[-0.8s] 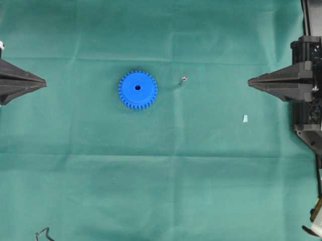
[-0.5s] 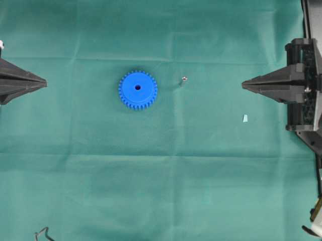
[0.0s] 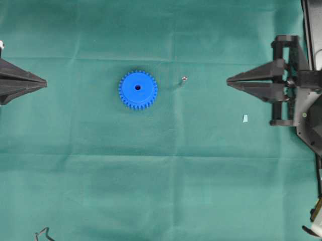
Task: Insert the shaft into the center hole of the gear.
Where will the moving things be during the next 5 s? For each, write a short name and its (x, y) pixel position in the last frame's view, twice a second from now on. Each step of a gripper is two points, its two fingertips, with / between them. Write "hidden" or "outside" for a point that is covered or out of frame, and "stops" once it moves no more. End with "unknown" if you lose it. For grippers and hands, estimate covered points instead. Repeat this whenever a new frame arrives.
small metal shaft: (183, 81) (183, 81) (183, 81) (183, 81) (183, 81) (182, 80) (180, 78) (164, 79) (145, 81) (135, 82) (135, 83)
robot's right gripper: (231, 88)/(231, 77) (195, 90)/(199, 60) (181, 91)/(188, 65) (178, 90)/(184, 70) (180, 83)/(182, 78) (181, 81)/(183, 76) (181, 80)/(183, 74) (151, 82)/(153, 77) (133, 84)/(134, 78) (133, 86)/(135, 80) (133, 87)/(135, 81)

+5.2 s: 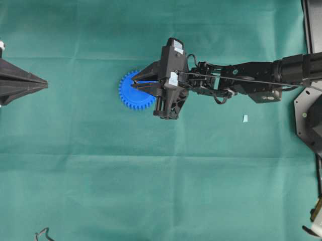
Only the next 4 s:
robot's right gripper: (133, 86)/(134, 80) (133, 84)/(134, 78) (133, 86)/(135, 81) (134, 88)/(135, 83) (132, 96)/(138, 75) (131, 91)/(139, 60) (160, 84)/(167, 49) (200, 84)/(206, 48) (211, 87)/(216, 52)

